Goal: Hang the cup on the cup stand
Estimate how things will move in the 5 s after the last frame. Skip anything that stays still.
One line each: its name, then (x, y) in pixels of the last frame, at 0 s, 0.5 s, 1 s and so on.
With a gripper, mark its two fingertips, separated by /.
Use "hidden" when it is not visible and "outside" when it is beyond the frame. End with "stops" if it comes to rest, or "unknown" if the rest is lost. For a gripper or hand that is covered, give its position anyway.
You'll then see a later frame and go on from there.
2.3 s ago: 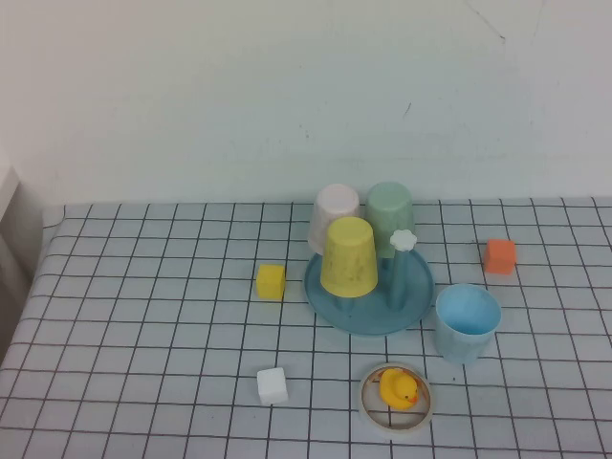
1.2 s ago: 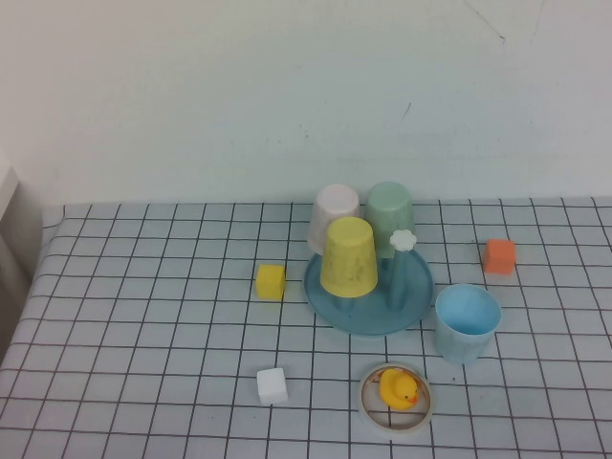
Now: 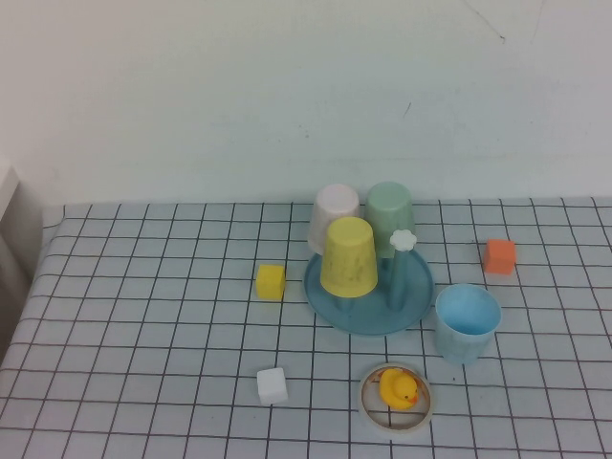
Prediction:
light blue cup: (467, 323) (467, 323) (467, 323) (467, 323) (467, 323) (461, 332) (439, 339) (347, 339) (256, 339) (184, 337) (183, 327)
robot's left gripper: outside outside outside outside outside outside (35, 397)/(35, 397) (86, 359)/(82, 339) (93, 358)/(77, 298) (121, 368)/(112, 305) (116, 339)/(104, 279)
robot's right gripper: outside outside outside outside (482, 304)/(508, 287) (467, 319)/(479, 313) (473, 307)/(474, 307) (385, 254)/(385, 252) (234, 273)/(234, 270) (187, 280)/(187, 276) (198, 275)/(198, 271)

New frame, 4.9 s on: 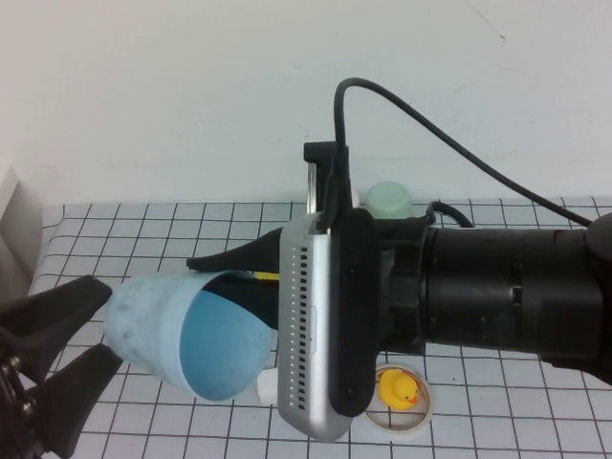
light blue cup: (189, 333) (160, 303) (142, 298) (132, 303) (119, 313) (113, 327) (113, 340) (114, 350) (123, 345) (123, 330) (115, 312)
robot's left gripper: (114, 346)/(102, 287) (120, 336)/(112, 280) (105, 326)/(94, 268) (99, 325)/(86, 266) (87, 317)/(73, 255) (108, 324)/(92, 257) (100, 319)/(88, 255) (97, 316)/(93, 261) (102, 315)/(95, 259) (101, 319)/(99, 262) (100, 316)/(78, 253)
robot's right gripper: (195, 273)/(195, 270) (166, 247)/(166, 244) (139, 244)/(139, 241) (122, 261)/(122, 256) (116, 259)/(116, 254) (97, 282)/(96, 277) (101, 289)/(100, 274) (117, 334)/(121, 272) (130, 295)/(131, 281) (123, 280)/(123, 277) (126, 251)/(126, 248)

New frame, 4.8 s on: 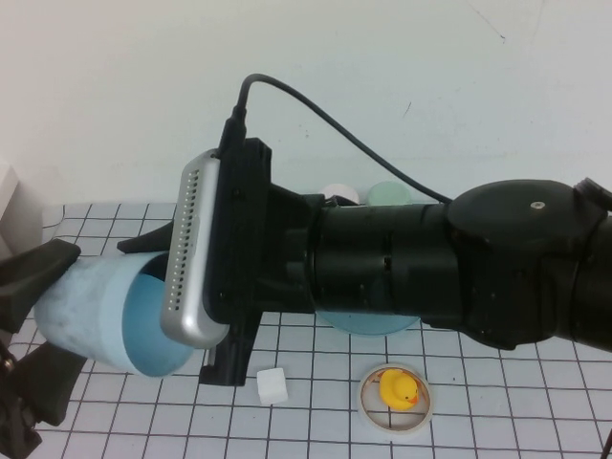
light blue cup: (115, 313) (119, 312) (132, 317) (151, 315) (239, 249) (327, 182) (409, 186) (405, 208) (405, 220) (403, 267) (403, 266)
robot's left gripper: (98, 315)/(77, 253) (101, 315)/(80, 254) (112, 319)/(94, 258) (96, 313)/(89, 258) (26, 128)/(72, 105) (257, 58)/(300, 91) (423, 133)/(451, 174) (422, 161)/(449, 192) (409, 174)/(442, 193) (407, 173)/(445, 194) (393, 28)/(395, 30)
robot's right gripper: (126, 252)/(126, 249) (124, 251)/(125, 249) (120, 273)/(127, 226) (187, 310)/(198, 238) (390, 314)/(395, 297) outside outside outside outside outside outside

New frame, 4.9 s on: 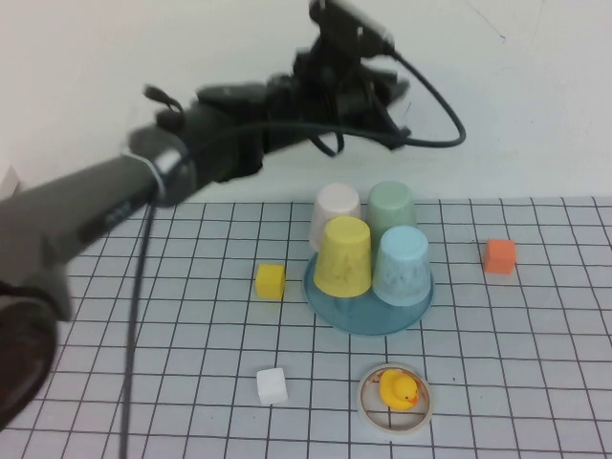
robot's left gripper: (400, 77)/(407, 83) outside outside outside outside outside outside (61, 321)/(61, 322) (8, 327)/(8, 327) outside outside
robot's right gripper: outside (610, 449)/(610, 449) outside outside (608, 437)/(608, 437) outside outside stops

